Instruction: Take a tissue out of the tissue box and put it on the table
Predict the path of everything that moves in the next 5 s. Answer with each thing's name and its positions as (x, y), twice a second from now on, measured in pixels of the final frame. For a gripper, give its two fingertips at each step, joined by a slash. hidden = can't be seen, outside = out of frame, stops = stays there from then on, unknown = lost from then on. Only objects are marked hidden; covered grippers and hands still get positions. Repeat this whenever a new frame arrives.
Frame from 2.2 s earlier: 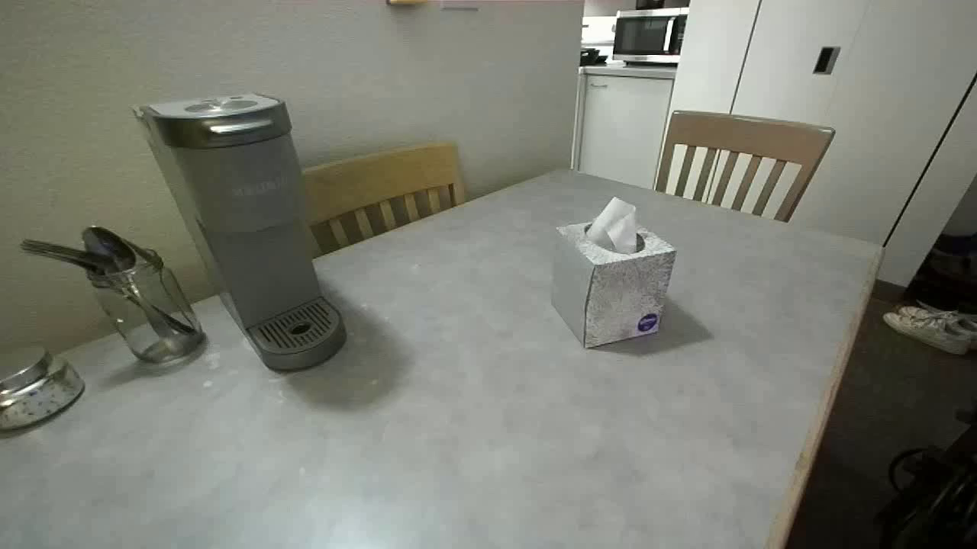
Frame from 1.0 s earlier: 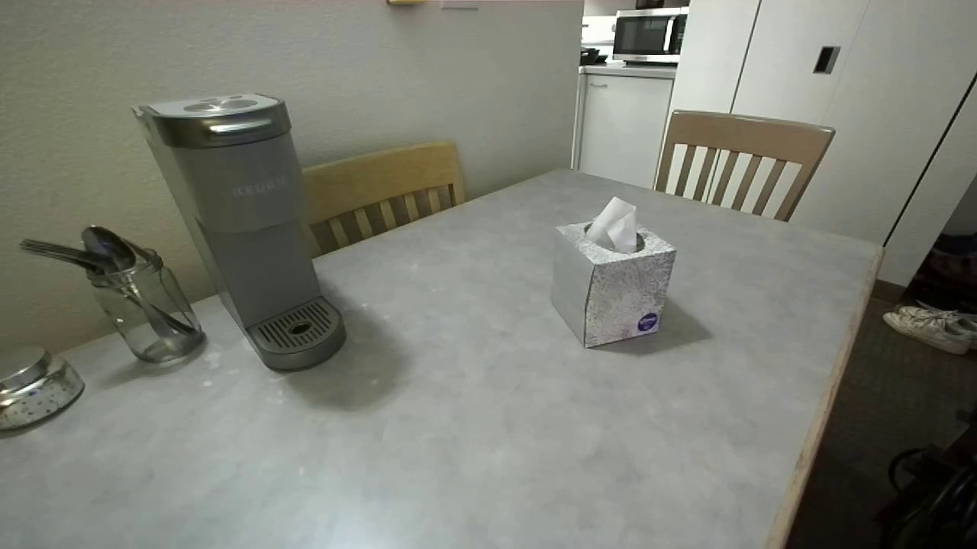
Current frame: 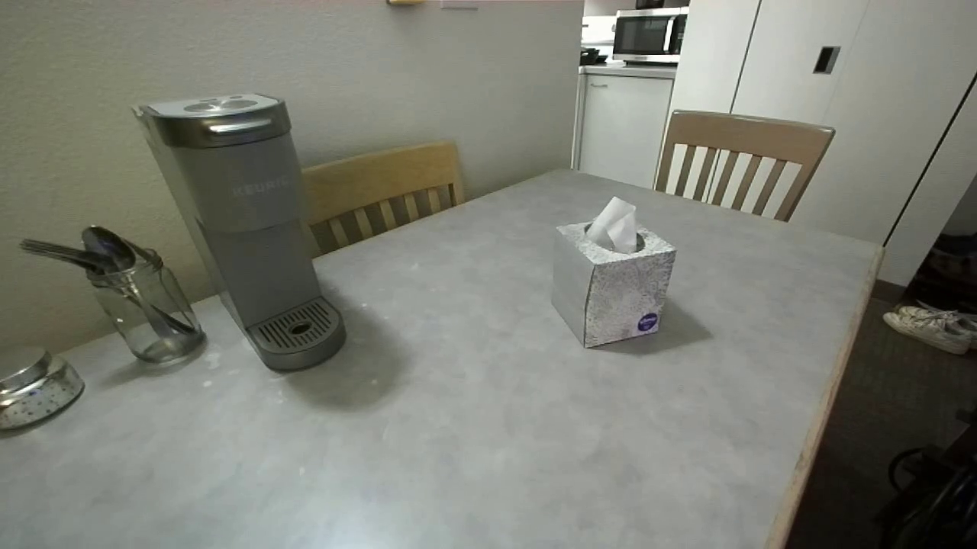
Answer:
gripper: outside (909, 48)/(943, 50) (834, 74)/(857, 87) (825, 79)/(845, 94) (768, 117)/(784, 139) (707, 145)/(723, 167) (705, 147)/(717, 169) (664, 173)/(645, 192) (626, 183)/(593, 198) (623, 202)/(586, 215) (615, 216)/(588, 222)

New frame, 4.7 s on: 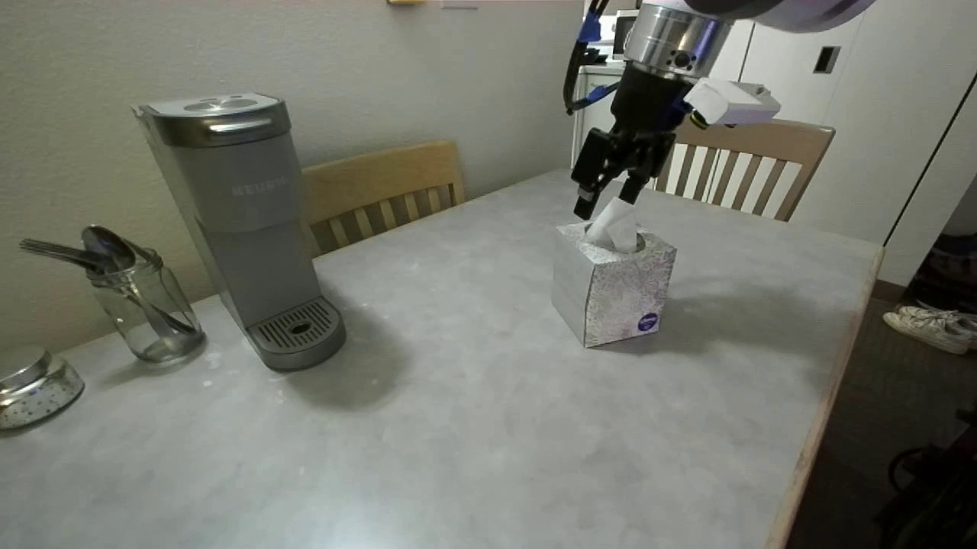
white tissue: (614, 229) (614, 228) (614, 223) (616, 194) (619, 164) (620, 127) (639, 98) (674, 88) (705, 96) (713, 191) (724, 242)
gripper: (622, 206)/(584, 216) (611, 219)/(591, 224) (599, 218)/(598, 218) (609, 188)/(609, 188) (606, 110)/(606, 111) (608, 48)/(607, 48) (641, 23)/(641, 23) (683, 21)/(682, 21) (709, 35)/(708, 36) (711, 133)/(711, 134) (722, 190)/(722, 191)

